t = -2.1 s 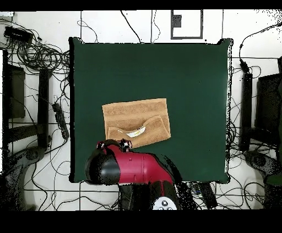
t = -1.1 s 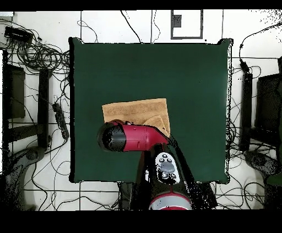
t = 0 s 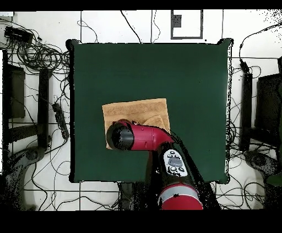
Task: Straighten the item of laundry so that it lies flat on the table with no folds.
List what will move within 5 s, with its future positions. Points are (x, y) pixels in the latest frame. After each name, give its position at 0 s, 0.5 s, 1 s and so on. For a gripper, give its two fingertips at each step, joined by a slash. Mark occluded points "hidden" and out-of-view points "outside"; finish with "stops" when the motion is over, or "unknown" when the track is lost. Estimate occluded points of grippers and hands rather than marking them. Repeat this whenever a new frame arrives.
gripper: (122, 124)/(131, 124) (129, 123)/(138, 123) (129, 131)/(138, 131) (131, 146)/(140, 146) (128, 156)/(137, 157) (127, 163)/(136, 163) (126, 165)/(135, 165) (118, 161)/(127, 161) (115, 144)/(125, 144) (120, 131)/(130, 131) (123, 134)/(132, 134)

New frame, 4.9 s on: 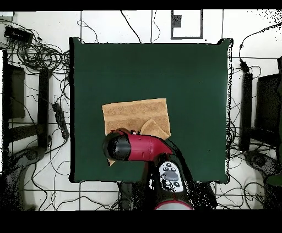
gripper: (123, 133)/(131, 133) (126, 135)/(134, 135) (128, 134)/(137, 135) (128, 136)/(136, 136) (127, 137)/(135, 137) (130, 137)/(138, 137) (134, 139)/(142, 140) (135, 140)/(143, 141) (133, 142)/(142, 142) (130, 148)/(139, 148) (132, 149)/(136, 149)

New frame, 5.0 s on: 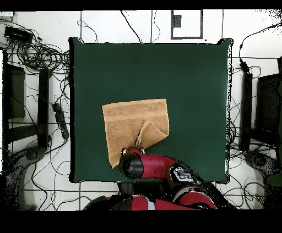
gripper: (134, 149)/(134, 149) (134, 149)/(134, 149) (133, 147)/(133, 147) (133, 149)/(133, 149) (130, 150)/(138, 149) (130, 151)/(138, 150) (128, 152)/(136, 151) (130, 149)/(139, 149) (128, 151)/(137, 151) (124, 148)/(132, 148) (117, 147)/(125, 146)

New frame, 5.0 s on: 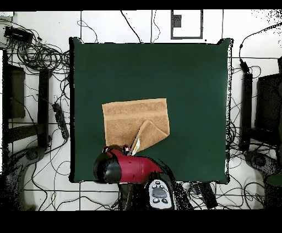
tan towel: (134, 128) (134, 128) (134, 128) (134, 128) (134, 128) (134, 128) (134, 128) (134, 128) (134, 129) (136, 132) (137, 134)
gripper: (115, 145)/(124, 145) (113, 135)/(122, 135) (116, 133)/(125, 133) (122, 133)/(131, 133) (123, 135)/(132, 135) (123, 139)/(132, 139) (125, 141)/(133, 141) (125, 141)/(133, 141) (130, 141)/(138, 141) (142, 148)/(151, 148) (146, 151)/(154, 151)

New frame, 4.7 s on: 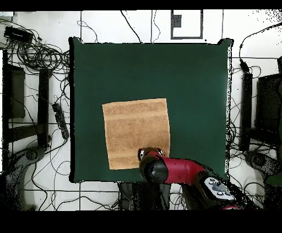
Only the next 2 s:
gripper: (146, 150)/(155, 150) (145, 154)/(154, 153) (144, 156)/(153, 156) (144, 156)/(153, 156) (143, 152)/(152, 151)

